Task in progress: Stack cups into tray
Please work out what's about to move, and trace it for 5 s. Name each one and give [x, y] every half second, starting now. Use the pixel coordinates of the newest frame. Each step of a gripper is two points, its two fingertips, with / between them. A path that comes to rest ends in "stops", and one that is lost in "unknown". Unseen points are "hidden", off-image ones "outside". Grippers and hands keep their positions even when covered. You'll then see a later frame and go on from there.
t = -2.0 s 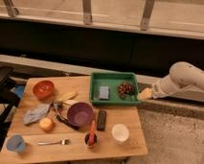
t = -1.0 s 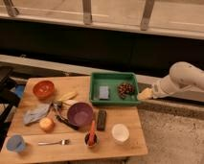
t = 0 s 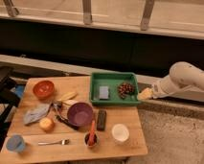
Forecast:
robot's right gripper: [140, 98]/[155, 96] [135, 99]/[150, 96] [113, 105]/[127, 97] [110, 106]/[124, 98] [101, 108]/[113, 98] [82, 112]/[92, 99] [72, 118]/[79, 102] [65, 117]/[72, 100] [49, 115]/[58, 98] [47, 114]/[56, 97] [28, 121]/[37, 101]

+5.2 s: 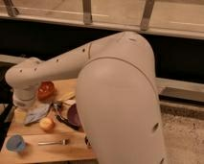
blue plastic cup: [16, 144] [16, 144] [16, 144] [16, 144] [16, 144] [16, 144] [16, 144] [15, 139] [19, 129] [37, 114] [59, 105]
robot's right gripper: [23, 122]/[32, 103] [14, 128]/[21, 107] [10, 130]/[17, 110] [8, 139]/[15, 119] [10, 144]/[18, 124] [12, 145]/[21, 125] [16, 142]/[22, 130] [20, 136]/[20, 134] [20, 125]/[21, 124] [40, 108]/[41, 107] [66, 101]/[67, 100]

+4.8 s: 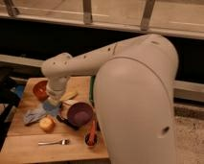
blue plastic cup: [51, 108] [71, 101] [71, 101] [91, 95] [108, 95] [117, 99] [121, 101] [130, 104] [132, 111] [131, 118] [128, 123]
robot's right gripper: [55, 103]/[56, 102] [77, 98]/[78, 97] [77, 98]/[78, 97] [93, 91]/[94, 91] [115, 93]/[116, 92] [127, 100]/[128, 99] [128, 101]/[129, 100] [136, 103]/[137, 102] [140, 108]/[141, 108] [138, 116]/[139, 115] [133, 124]/[134, 123]

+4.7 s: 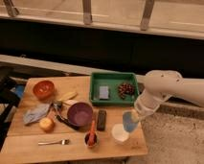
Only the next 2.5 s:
blue plastic cup: [130, 121] [127, 125] [125, 127] [123, 131] [123, 136] [124, 136]
white cup: [120, 134] [120, 134] [120, 134] [122, 135] [123, 137] [124, 137]
robot's right gripper: [136, 120]/[137, 119] [131, 125]/[133, 124] [126, 127]/[135, 123] [122, 129]/[136, 124] [121, 130]/[136, 125] [121, 131]/[135, 126]

